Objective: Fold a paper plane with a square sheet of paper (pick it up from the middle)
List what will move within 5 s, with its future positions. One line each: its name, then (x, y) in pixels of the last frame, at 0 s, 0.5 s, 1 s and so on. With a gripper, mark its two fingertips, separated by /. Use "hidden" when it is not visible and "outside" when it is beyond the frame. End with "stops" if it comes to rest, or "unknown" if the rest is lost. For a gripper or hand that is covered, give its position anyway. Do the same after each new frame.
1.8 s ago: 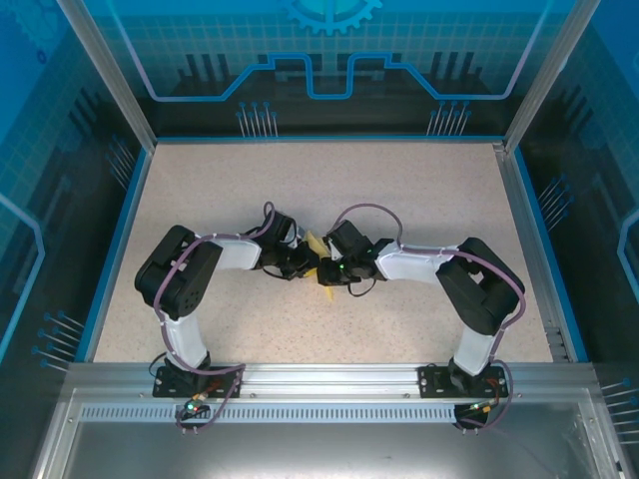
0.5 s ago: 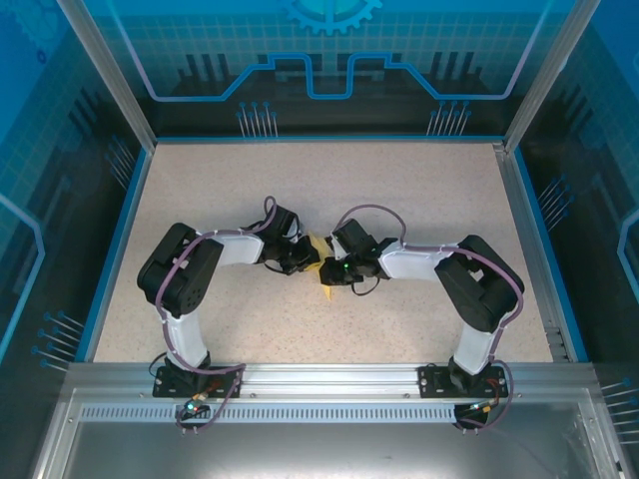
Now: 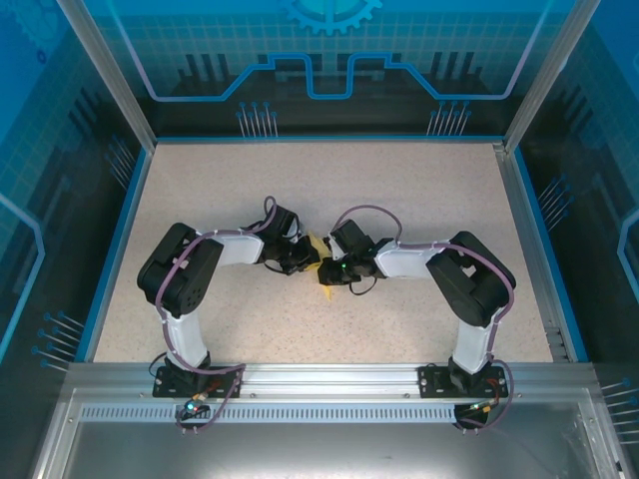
robot's left gripper: (317, 264)/(319, 263) (317, 264)/(318, 264) (317, 264)/(319, 264) (317, 264)/(319, 263) (318, 251)/(321, 249) (318, 255)/(320, 254) (315, 258)/(317, 258) (313, 254)/(315, 253) (301, 235)/(304, 234) (316, 257)/(318, 257) (316, 259)/(317, 258)
robot's right gripper: (321, 279)/(323, 279) (329, 301)/(331, 301) (321, 277)/(324, 277) (322, 283)/(323, 283) (326, 287)/(327, 287) (331, 291)/(332, 291) (331, 291)/(332, 291) (331, 291)/(332, 291) (332, 292)/(334, 292) (332, 292)/(334, 291) (325, 277)/(327, 277)

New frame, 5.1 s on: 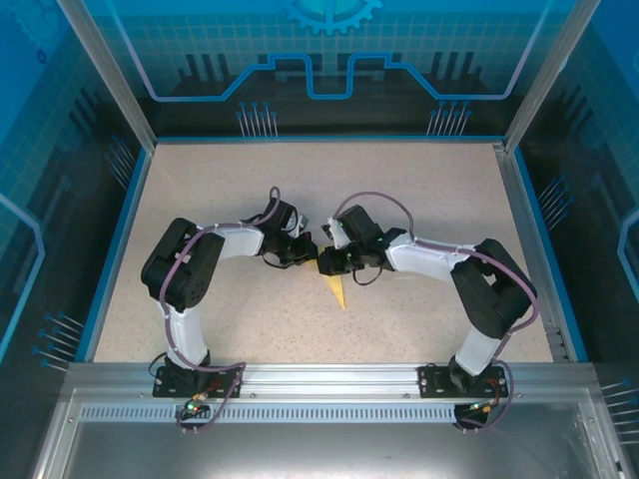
yellow paper plane: (329, 268) (329, 268) (329, 268) (329, 268) (329, 268) (327, 268) (326, 267) (327, 268) (328, 268) (329, 268) (340, 258)
robot's left gripper: (316, 259)/(317, 258) (316, 259)/(317, 258) (316, 259)/(316, 258) (316, 259)/(316, 258) (316, 259)/(316, 258) (312, 254)/(319, 251) (300, 252)/(319, 245) (318, 261)/(343, 260) (315, 268)/(326, 267) (318, 265)/(319, 265) (330, 248)/(330, 248)
robot's right gripper: (319, 269)/(321, 268) (319, 272)/(320, 272) (325, 279)/(326, 279) (335, 296)/(336, 295) (346, 310)/(347, 309) (344, 276)/(350, 276) (352, 256)/(374, 259) (387, 258)/(410, 266) (393, 261)/(417, 270) (391, 263)/(414, 272) (385, 255)/(408, 263)

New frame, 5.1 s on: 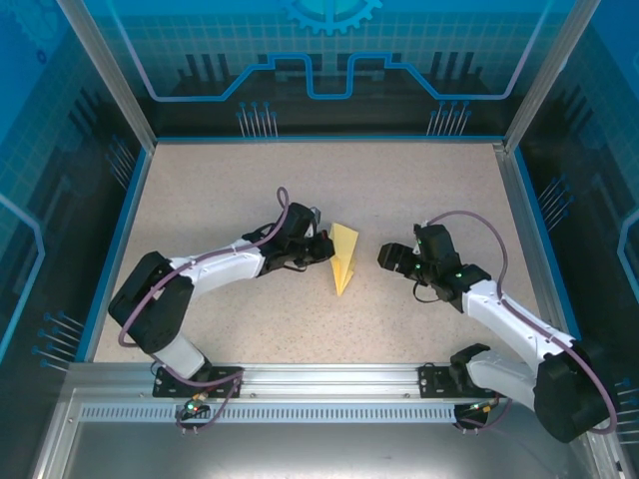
yellow paper plane: (342, 255) (341, 261) (339, 267) (339, 268) (339, 268) (341, 268) stops
robot's left gripper: (332, 251)/(332, 250) (328, 268)/(329, 268) (326, 269)/(327, 269) (326, 269)/(327, 268) (327, 269)/(327, 268) (329, 267)/(329, 266) (329, 267)/(330, 266) (329, 267)/(329, 266) (329, 267)/(329, 266) (313, 263)/(318, 259) (267, 269)/(286, 257)
robot's right gripper: (383, 254)/(406, 262) (357, 262)/(379, 265) (336, 267)/(354, 266) (338, 275)/(355, 274) (332, 277)/(348, 277) (335, 283)/(351, 283) (341, 281)/(353, 281) (338, 284)/(349, 283) (340, 285)/(349, 284) (348, 280)/(349, 280) (346, 276)/(350, 276)

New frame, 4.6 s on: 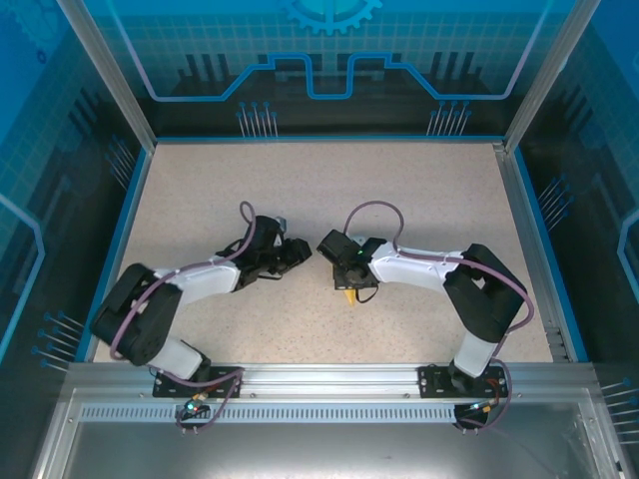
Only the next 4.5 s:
yellow paper plane: (346, 267) (345, 266) (340, 258) (332, 239) (324, 220) stops
robot's left gripper: (302, 257)/(310, 252) (262, 271)/(283, 259) (256, 275)/(281, 260) (249, 277)/(278, 260) (245, 278)/(274, 261) (245, 279)/(275, 262) (240, 265)/(271, 249) (198, 231)/(233, 217) (178, 249)/(213, 237) (197, 229)/(230, 225)
robot's right gripper: (350, 278)/(352, 278) (346, 277)/(350, 277) (346, 278)/(348, 278) (334, 245)/(336, 245) (327, 233)/(329, 233) (326, 234)/(330, 234) (327, 193)/(354, 194) (418, 195)/(458, 202) (450, 230)/(486, 240) (423, 224)/(457, 223)

